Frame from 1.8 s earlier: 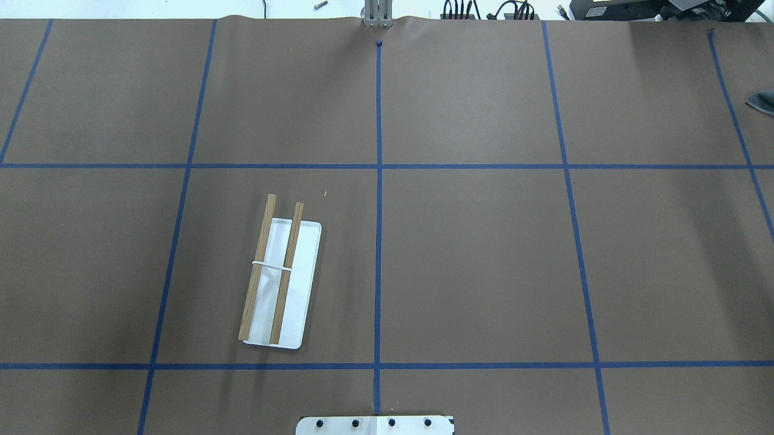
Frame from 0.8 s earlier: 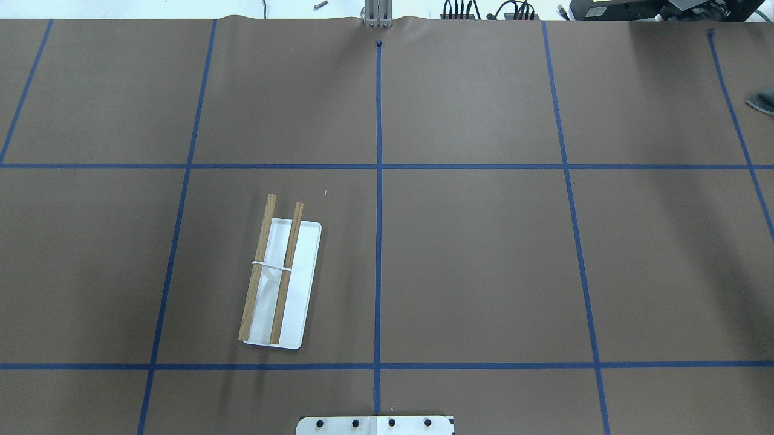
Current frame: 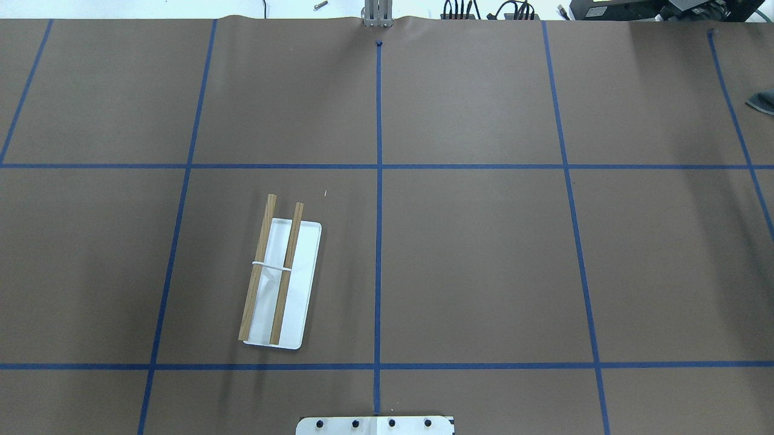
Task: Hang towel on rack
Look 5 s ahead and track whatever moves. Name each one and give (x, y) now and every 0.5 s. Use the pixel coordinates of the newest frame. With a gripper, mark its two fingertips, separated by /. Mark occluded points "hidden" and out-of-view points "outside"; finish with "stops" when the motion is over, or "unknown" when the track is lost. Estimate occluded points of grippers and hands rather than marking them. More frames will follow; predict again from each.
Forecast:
grey and blue towel: (763, 103) (763, 103) (763, 103) (763, 103) (763, 98) (764, 86) (728, 69) (632, 64) (527, 86) (457, 96) (402, 98)
robot's left gripper: outside outside outside outside outside outside outside outside (34, 68)/(75, 69) (191, 80)/(228, 45) (293, 89)/(320, 35)
robot's right gripper: outside (768, 117)/outside (771, 126)/outside outside outside outside (761, 38)/(762, 37) (644, 37)/(645, 37) (537, 61)/(538, 60) (461, 83)/(462, 82) (415, 82)/(416, 82)

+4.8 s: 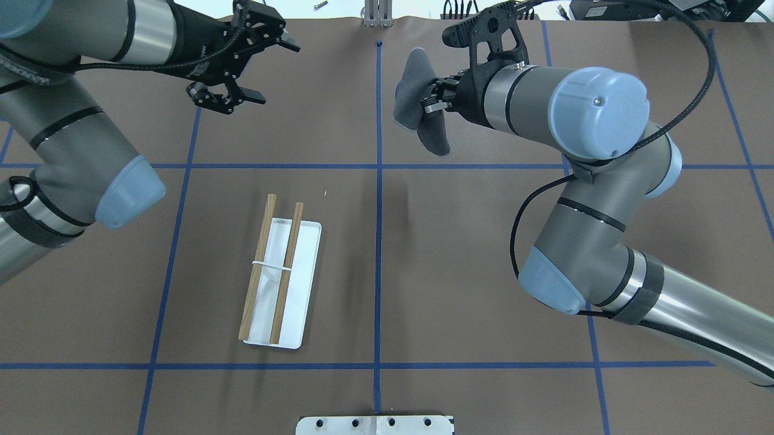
grey and blue towel: (421, 100) (387, 95) (374, 89) (374, 81) (377, 73) (381, 74) (381, 74) (385, 76) (388, 90) (356, 114) (336, 130)
robot's left gripper: (262, 95)/(294, 48) (315, 78)/(334, 17) (329, 87)/(343, 27) (340, 101)/(354, 42) (344, 114)/(358, 56) (352, 105)/(361, 62) (352, 104)/(361, 62) (358, 85)/(359, 81) (358, 72)/(358, 72) (348, 58)/(349, 57) (324, 68)/(324, 67)
robot's right gripper: (431, 85)/(432, 85) (398, 81)/(400, 80) (383, 74)/(385, 74) (385, 66)/(387, 66) (390, 57)/(392, 57) (393, 58)/(395, 58) (393, 59)/(395, 59) (393, 59)/(394, 59) (393, 61)/(396, 61) (375, 86)/(419, 85) (413, 106)/(464, 106)

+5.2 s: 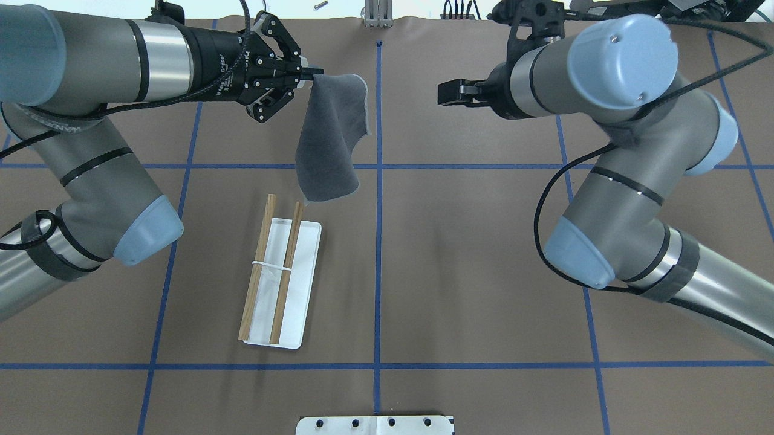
grey and blue towel: (331, 135) (357, 182) (333, 230) (295, 251) (282, 250) (275, 248) (273, 246) (279, 248) stops
robot's left gripper: (319, 76)/(319, 75) (340, 136)/(340, 136) (317, 191)/(317, 190) (246, 217)/(246, 216) (205, 218)/(206, 218) (198, 217)/(198, 217) (196, 218)/(196, 218) (182, 221)/(193, 214) (120, 196)/(158, 188) outside/(42, 157) outside
robot's right gripper: (447, 100)/(498, 102) (534, 86)/(585, 75) (584, 72)/(633, 56) (606, 60)/(656, 44) (656, 48)/(704, 32) (699, 49)/(746, 32) (723, 52)/(769, 34) (733, 57)/outside (753, 86)/outside outside outside

